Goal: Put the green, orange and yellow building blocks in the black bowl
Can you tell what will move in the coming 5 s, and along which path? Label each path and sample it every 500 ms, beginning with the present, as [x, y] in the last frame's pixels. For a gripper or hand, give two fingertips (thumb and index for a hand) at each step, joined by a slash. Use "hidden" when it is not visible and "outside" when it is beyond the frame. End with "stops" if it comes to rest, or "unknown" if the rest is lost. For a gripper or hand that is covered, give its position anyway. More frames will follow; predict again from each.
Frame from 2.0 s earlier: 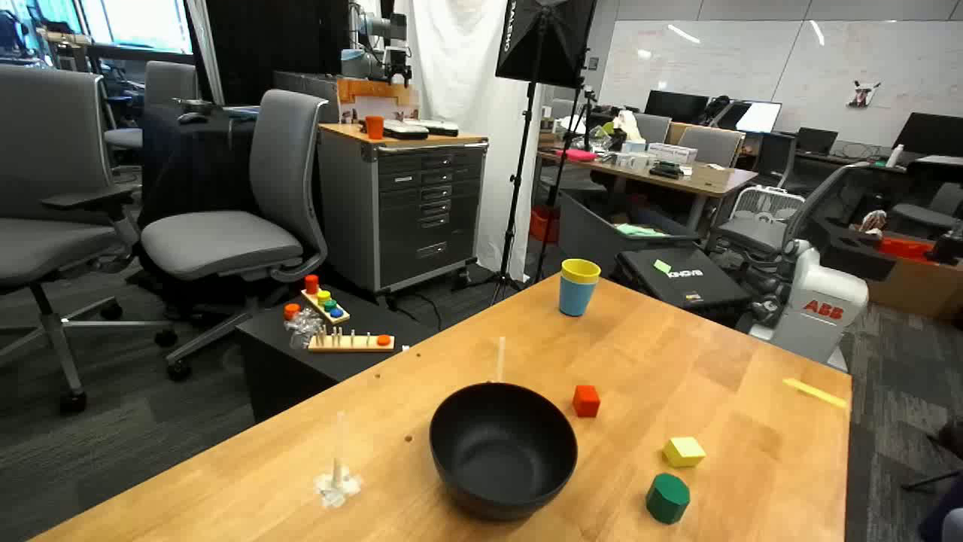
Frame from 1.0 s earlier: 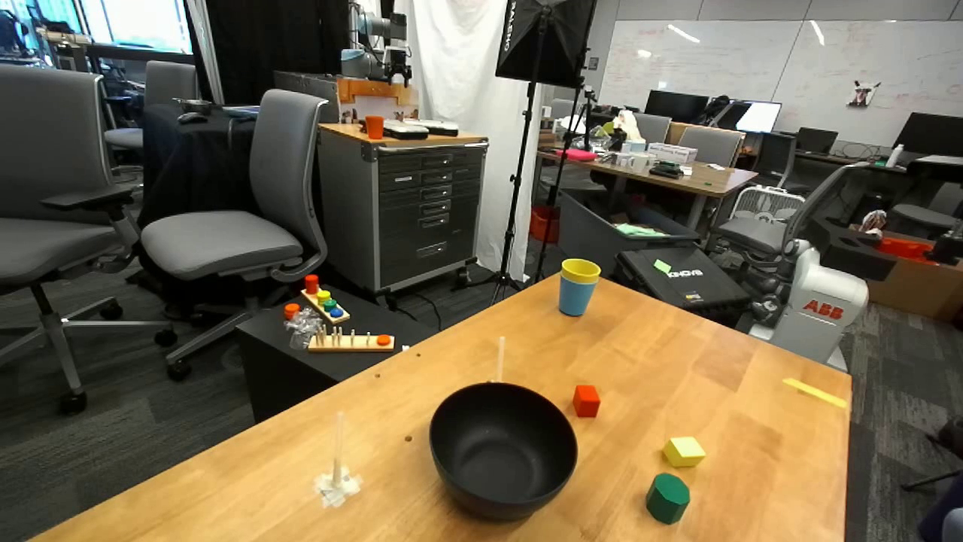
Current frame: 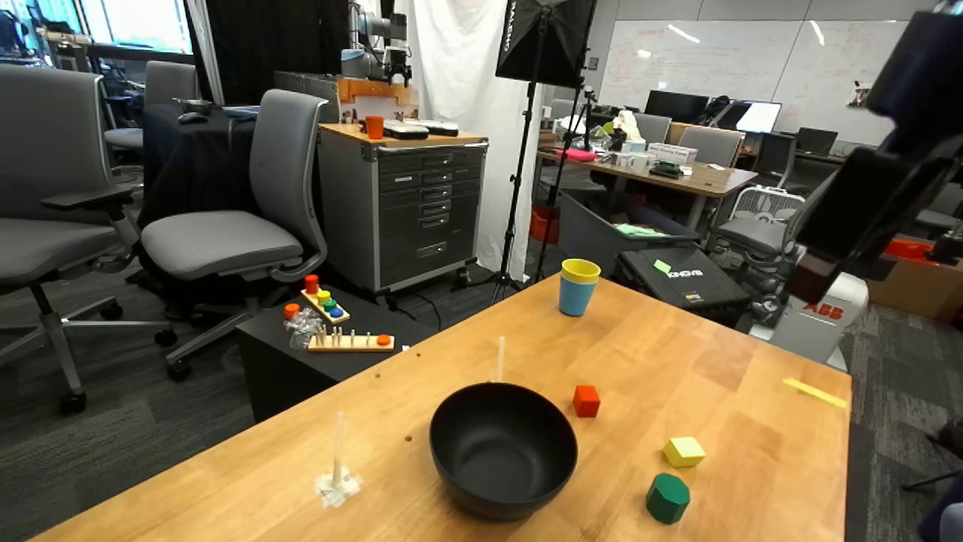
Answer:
green cylinder block: [667, 498] [667, 498] [667, 498] [667, 498] [667, 498] [667, 498] [667, 498] [667, 498] [673, 495] [676, 492] [659, 447]
gripper: [850, 258]/[800, 293] [761, 307]/[694, 328] [724, 349]/[656, 367] [726, 389]/[658, 409] [729, 424]/[663, 449] [724, 459]/[660, 491] [714, 462]/[653, 494] [709, 466]/[649, 499] [696, 477]/[655, 500] [685, 481]/[659, 497] [669, 443]/[641, 456]

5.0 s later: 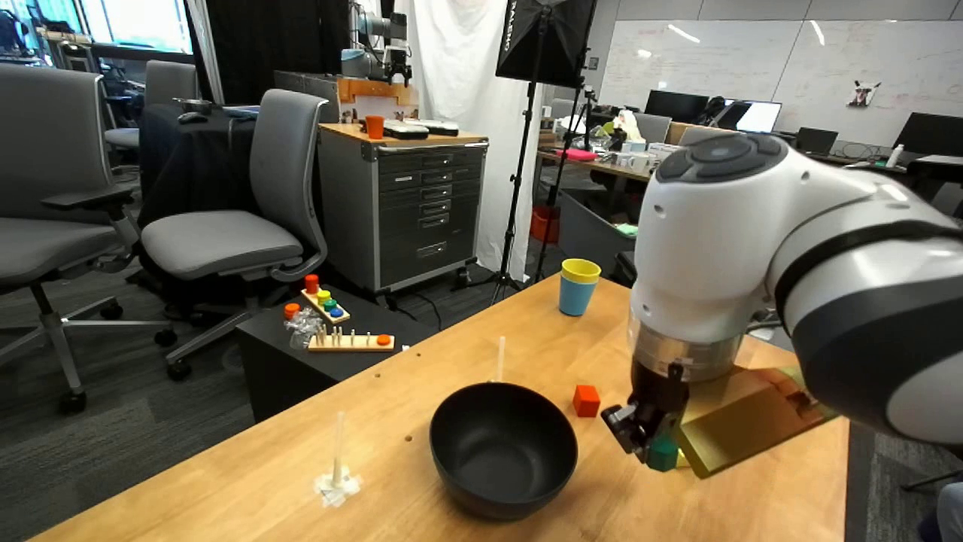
green cylinder block: [659, 447] [640, 363] [606, 368] [554, 370] hidden hidden hidden hidden [512, 456] stops
human hand: outside outside outside [943, 389]/[935, 418] [931, 399]/[923, 425] [920, 408]/[910, 433] [912, 416]/[901, 438] outside outside outside outside
gripper: [669, 443]/[641, 456] [650, 358]/[618, 366] [619, 366]/[585, 373] [565, 372]/[531, 376] [549, 414]/[517, 420] [540, 440]/[510, 446] [529, 440]/[484, 448] [526, 427]/[456, 438] [543, 368]/[473, 378] [616, 306]/[549, 314] [651, 312]/[584, 314]

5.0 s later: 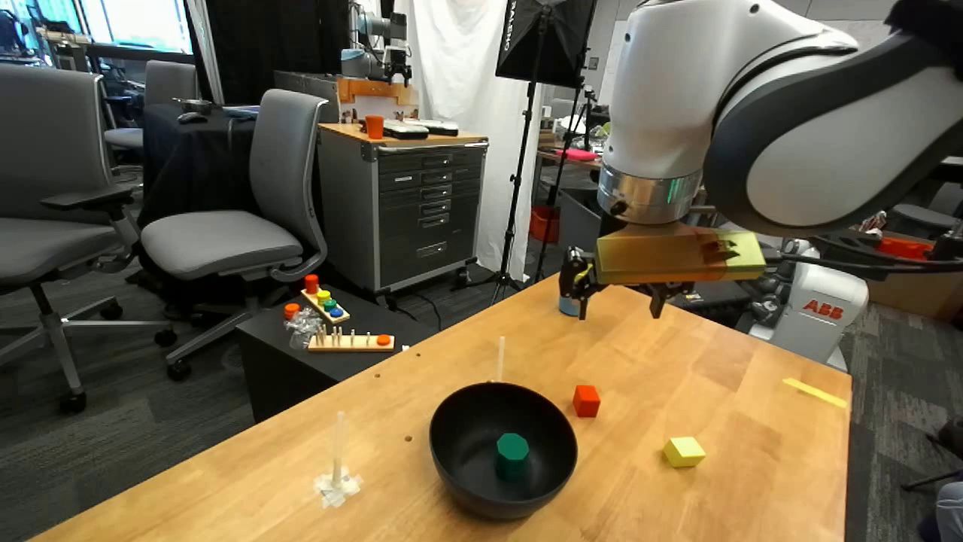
orange cube block: [585, 400] [585, 400] [585, 400] [585, 400] [585, 400] [585, 400] [585, 400] [586, 400] [587, 399] [583, 388] [567, 364]
human hand: outside outside [934, 405]/[927, 431] [935, 409]/[930, 434] [938, 417]/[934, 441] [938, 426]/[933, 448] [936, 434]/[931, 457] [937, 437]/[932, 459] [940, 430]/[936, 451] [942, 426]/[939, 446] outside
gripper: [651, 312]/[584, 314] [655, 344]/[587, 343] [636, 362]/[572, 362] [610, 368]/[548, 373] [611, 370]/[552, 378] [617, 381]/[559, 391] [619, 384]/[562, 393] [624, 395]/[568, 405] [603, 398]/[576, 403] [597, 397]/[578, 401] [576, 357]/[555, 360]

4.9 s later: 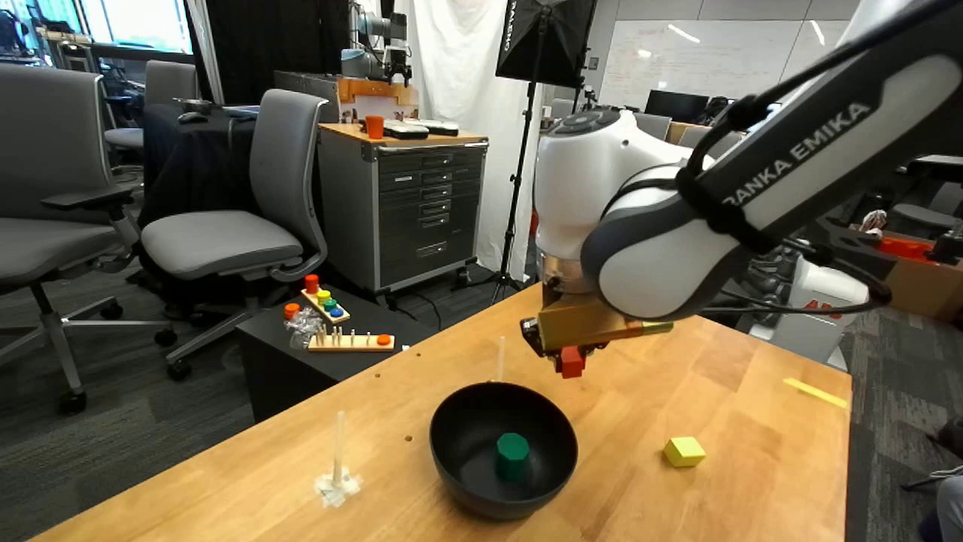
orange cube block: [570, 361] [548, 385] [529, 411] [535, 453] [531, 476] [521, 474] [518, 479] [518, 478] stops
human hand: outside outside outside [951, 429]/[951, 455] [934, 423]/[933, 447] [930, 424]/[929, 450] [929, 422]/[928, 449] outside outside outside outside
gripper: [580, 365]/[560, 368] [552, 343]/[529, 345] [537, 416]/[509, 420] [544, 453]/[517, 458] [541, 478]/[514, 484] [530, 473]/[504, 479] [528, 469]/[503, 474] [543, 451]/[479, 464] [540, 376]/[471, 384] [580, 319]/[515, 324] [633, 318]/[569, 326]

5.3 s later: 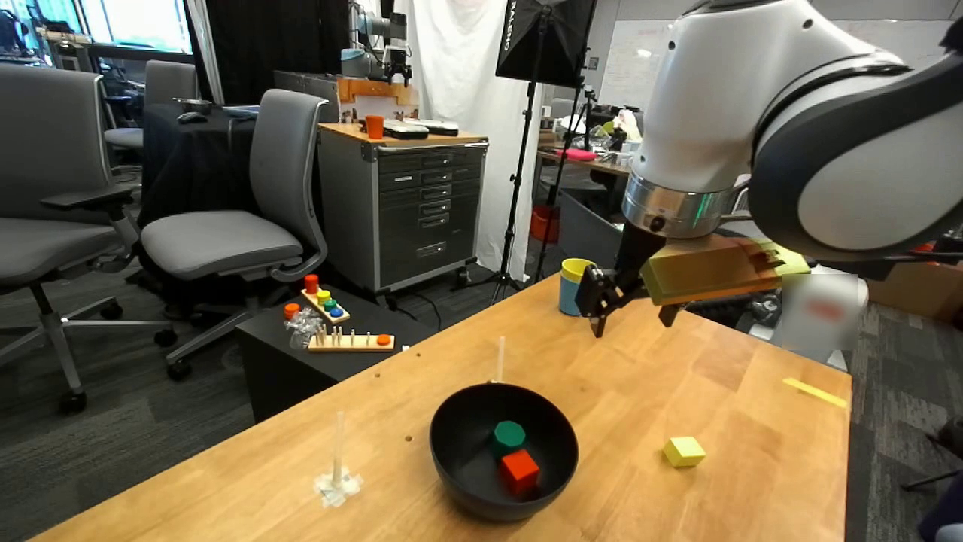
yellow cube block: [683, 452] [683, 452] [683, 452] [683, 452] [683, 452] [683, 452] [683, 452] [683, 452] [687, 450] [677, 431] [648, 401]
gripper: [661, 321]/[599, 332] [705, 343]/[642, 359] [740, 362]/[677, 381] [763, 384]/[698, 399] [763, 413]/[695, 424] [739, 425]/[672, 434] [727, 435]/[662, 445] [718, 442]/[660, 451] [697, 451]/[671, 456] [691, 442]/[665, 447] [656, 397]/[629, 400]

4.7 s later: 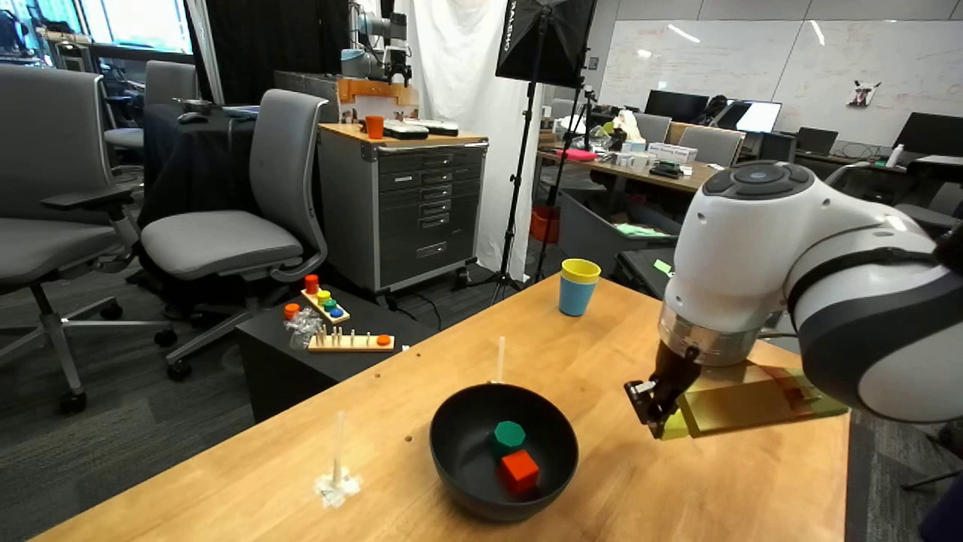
green cylinder block: [509, 443] [509, 443] [509, 443] hidden hidden hidden hidden [476, 446] stops
orange cube block: [519, 471] [519, 471] [519, 471] [518, 473] [517, 475] [510, 478] [494, 482] [484, 480] stops
yellow cube block: [673, 423] [636, 389] [589, 399] hidden hidden hidden hidden [450, 461] stops
black bowl: [504, 452] [504, 452] [504, 452] [503, 453] [502, 454] [495, 456] [479, 458] [471, 455] stops
human hand: outside outside outside outside outside [908, 422]/[882, 423] [929, 399]/[911, 414] outside outside outside outside
gripper: [682, 428]/[656, 432] [643, 391]/[616, 395] [597, 402]/[567, 406] [540, 420]/[508, 424] [507, 447]/[477, 450] [478, 451]/[449, 452] [487, 439]/[422, 440] [479, 411]/[406, 410] [490, 347]/[410, 343] [597, 297]/[518, 306] [780, 277]/[733, 306]

